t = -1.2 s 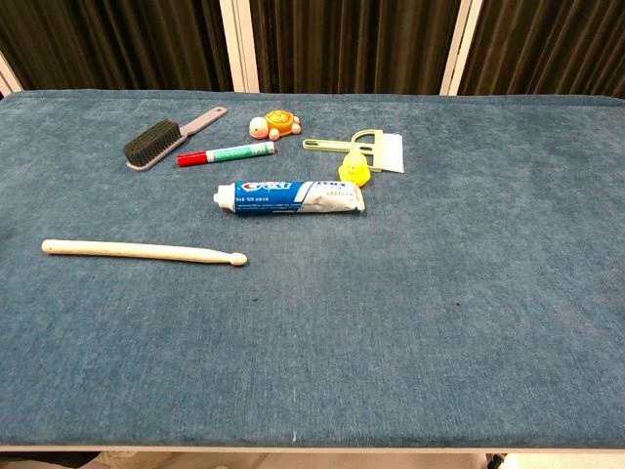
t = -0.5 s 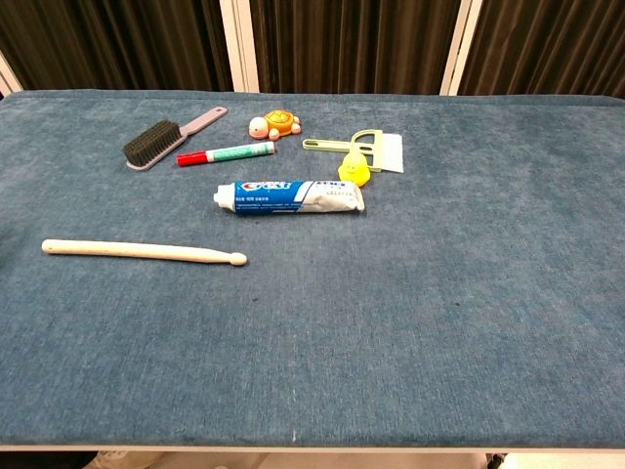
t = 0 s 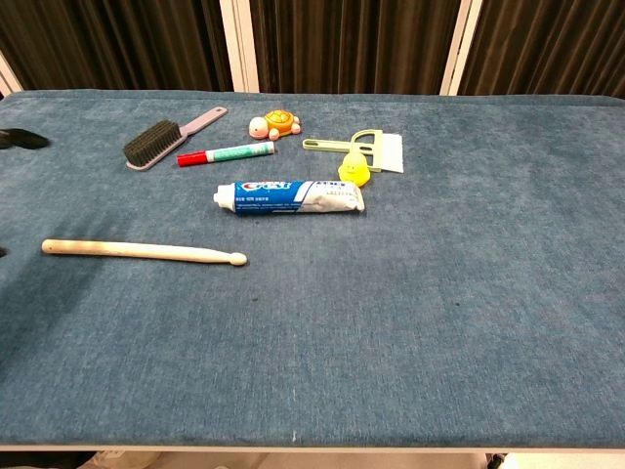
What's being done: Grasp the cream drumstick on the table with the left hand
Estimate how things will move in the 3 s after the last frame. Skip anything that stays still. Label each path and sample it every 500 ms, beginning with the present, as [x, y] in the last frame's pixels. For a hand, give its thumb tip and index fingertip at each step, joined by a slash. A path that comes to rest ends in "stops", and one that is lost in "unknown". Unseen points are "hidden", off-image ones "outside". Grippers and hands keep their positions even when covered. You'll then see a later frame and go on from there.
cream drumstick: [144, 251] [144, 251] [144, 251] [144, 251] [145, 254] [142, 258] [138, 230]
left robot hand: [5, 252]/[49, 143] [88, 252]/[124, 185] [113, 262]/[134, 225] [129, 265]/[145, 236] [142, 267]/[150, 246] [147, 267]/[151, 251] [144, 240]/[148, 221]

